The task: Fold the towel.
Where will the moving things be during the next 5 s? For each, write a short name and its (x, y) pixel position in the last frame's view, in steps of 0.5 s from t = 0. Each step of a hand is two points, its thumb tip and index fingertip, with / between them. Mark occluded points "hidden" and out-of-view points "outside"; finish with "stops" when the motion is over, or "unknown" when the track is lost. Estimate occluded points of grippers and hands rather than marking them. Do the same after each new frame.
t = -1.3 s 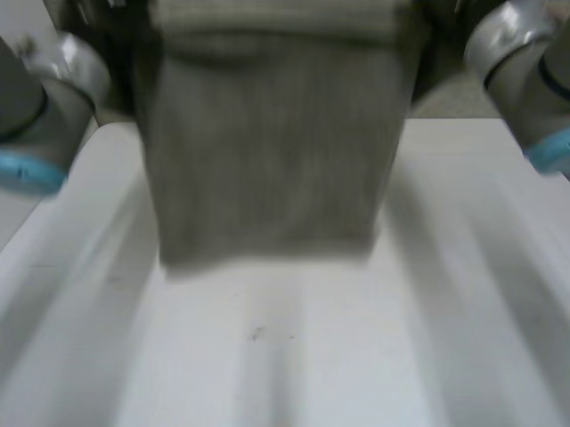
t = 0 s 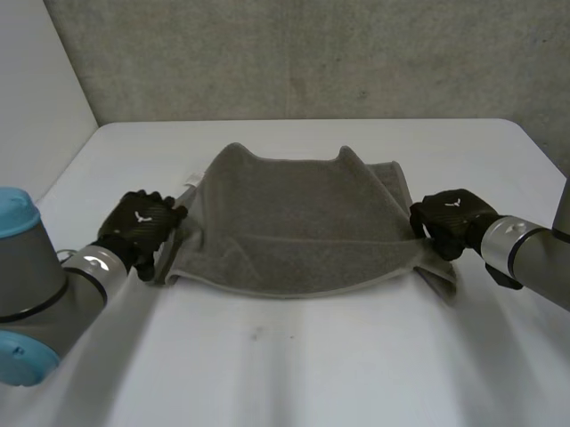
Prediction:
gray towel: (298, 226) (301, 225) (305, 225) (309, 227) (287, 205) (275, 221) (287, 173) (281, 137) (291, 201) (293, 209) (296, 217)
left robot hand: (147, 275)/(184, 212) (168, 268)/(190, 229) (178, 250)/(193, 224) (176, 221)/(193, 201) (145, 170)/(162, 151) (113, 157)/(129, 143) outside (171, 233)/(191, 196) (162, 244)/(188, 205) (159, 255)/(183, 219) (165, 251)/(181, 221)
right robot hand: (434, 249)/(417, 229) (434, 250)/(417, 230) (444, 265)/(428, 233) (465, 291)/(448, 236) (474, 209)/(461, 175) (496, 123)/(478, 111) outside (422, 203)/(404, 181) (444, 219)/(427, 202) (469, 230)/(454, 217) (477, 223)/(464, 211)

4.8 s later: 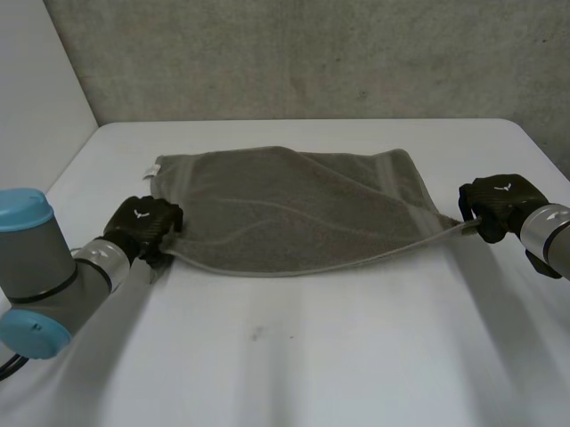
gray towel: (294, 211) (299, 226) (304, 240) (305, 248) (301, 246) (318, 248) (384, 255) (333, 256) (330, 255) (327, 254) (315, 258)
left robot hand: (163, 258)/(179, 227) (169, 241)/(185, 213) (175, 224)/(191, 199) (176, 218)/(203, 178) (171, 217)/(199, 148) (168, 213)/(183, 124) (169, 216)/(185, 126) (176, 221)/(194, 132) (208, 247)/(234, 165) (241, 272)/(274, 198) (253, 261)/(283, 181)
right robot hand: (480, 229)/(467, 217) (473, 215)/(459, 201) (465, 202)/(451, 186) (462, 199)/(440, 163) (470, 234)/(444, 188) (479, 274)/(457, 238) outside (263, 241)/(250, 226) (330, 235)/(313, 212) (398, 229)/(377, 198) (378, 242)/(351, 189)

